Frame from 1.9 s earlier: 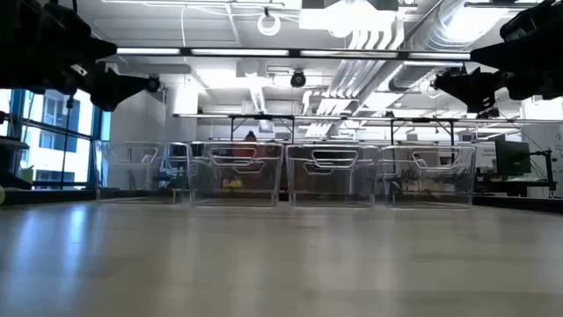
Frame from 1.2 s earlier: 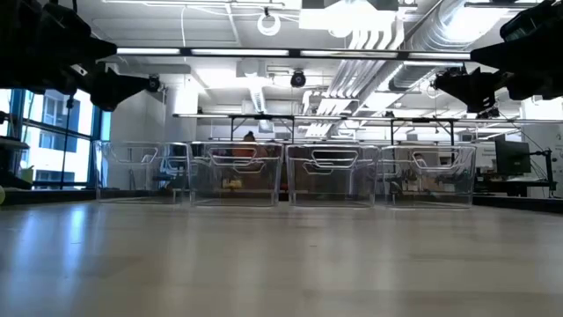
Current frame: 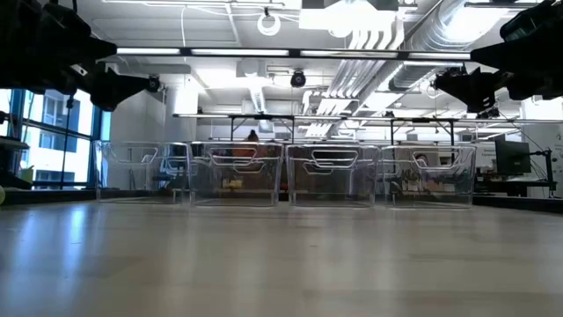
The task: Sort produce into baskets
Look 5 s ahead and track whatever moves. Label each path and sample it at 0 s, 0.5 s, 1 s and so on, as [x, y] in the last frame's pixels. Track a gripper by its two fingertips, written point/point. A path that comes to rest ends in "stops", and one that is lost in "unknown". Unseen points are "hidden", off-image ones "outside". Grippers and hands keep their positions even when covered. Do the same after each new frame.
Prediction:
green chayote: [1, 195] [1, 195] [1, 195] [1, 195] [1, 195] [1, 195] [1, 195] [1, 195] [1, 195] [2, 195] [34, 83]
robot's left gripper: [150, 86]/[119, 57] [148, 38]/outside outside [56, 53]/outside outside outside outside outside outside outside outside

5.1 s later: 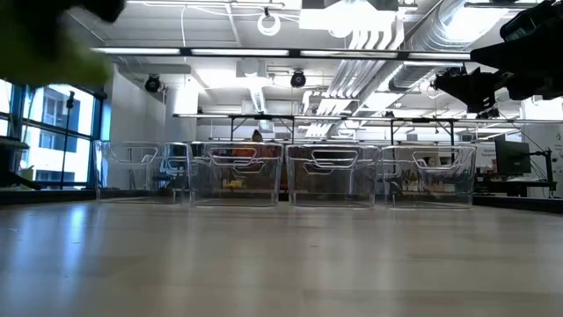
green chayote: [42, 55] [159, 79] [162, 85] [165, 185] stops
robot's left gripper: [52, 101]/[72, 76] [157, 93]/[181, 88] [159, 95]/[182, 93] [158, 100]/[188, 92] [177, 49]/[193, 8] outside [207, 15]/outside [195, 6]/outside [166, 12]/outside stops
robot's right gripper: [468, 61]/[436, 86] [468, 61]/[436, 86] [468, 61]/[436, 86] [468, 61]/[436, 86] [468, 61]/[436, 86] [461, 58]/[434, 87] outside/[439, 40] outside/[394, 26] [366, 12]/[389, 59] outside outside

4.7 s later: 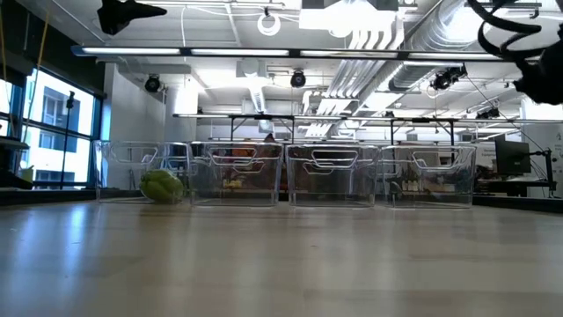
green chayote: hidden hidden hidden [333, 54] [206, 78] [172, 114] [163, 166] [152, 184] stops
robot's left gripper: [166, 11]/outside [168, 14]/outside [172, 12]/outside outside outside outside outside outside outside [141, 44]/outside outside
robot's right gripper: outside outside outside [305, 46]/[324, 78] [194, 59]/[208, 84] [169, 96]/[185, 118] [167, 89]/[183, 121] [208, 64]/[220, 95] [271, 52]/[285, 79] [345, 35]/[356, 77] [353, 30]/[361, 73]

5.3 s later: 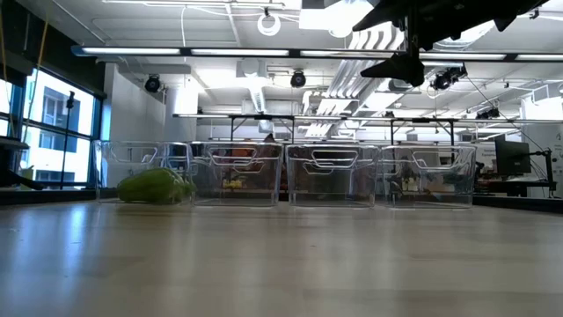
round dark red fruit: hidden hidden hidden hidden hidden hidden hidden [144, 48] [173, 85] [210, 132] [241, 173]
robot's left gripper: outside outside outside outside outside outside outside [128, 69]/[108, 63] [243, 62]/[260, 60] [245, 68]/[263, 62] [243, 72]/[265, 66]
robot's right gripper: [353, 32]/[361, 74] [355, 38]/[364, 79] [354, 45]/[366, 83] [355, 49]/[368, 86] [358, 54]/[371, 90] [358, 55]/[371, 91] [358, 55]/[371, 91] [351, 46]/[367, 80] [348, 36]/[365, 71] stops

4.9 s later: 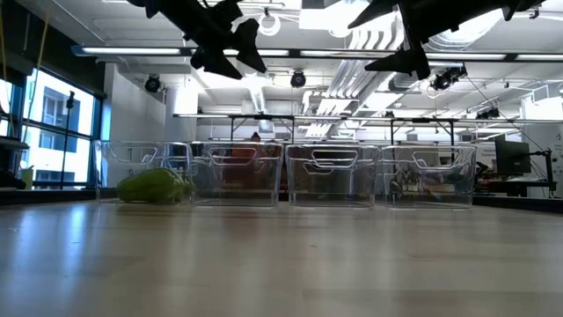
round dark red fruit: [239, 169] [242, 184] [227, 184] [230, 184] [238, 185] stops
round dark red fruit: hidden hidden hidden hidden hidden hidden hidden hidden [285, 78] [271, 109] [247, 136]
robot's left gripper: [242, 72]/[264, 67] [260, 58]/[271, 31] [250, 56]/[261, 19] [250, 55]/[260, 15] [250, 56]/[259, 17] [249, 56]/[260, 18] [253, 45]/[261, 1] outside outside outside outside
robot's right gripper: [348, 29]/[364, 67] [353, 20]/[364, 70] outside/[423, 67] outside outside outside outside [389, 42]/[418, 76] [263, 63]/[280, 92] [263, 98]/[281, 125] [256, 89]/[278, 121]

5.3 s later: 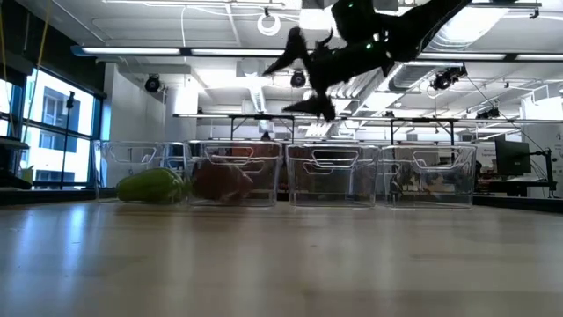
robot's left gripper: outside [175, 65]/[190, 15] outside outside outside outside outside outside outside outside outside
robot's right gripper: [265, 75]/[283, 108] [311, 35]/[323, 67] [327, 67]/[346, 92] [327, 68]/[347, 91] [328, 69]/[348, 92] [329, 70]/[348, 92] [329, 71]/[349, 92] [328, 70]/[349, 92] [329, 72]/[350, 94] [333, 77]/[354, 96] [333, 78]/[355, 97]

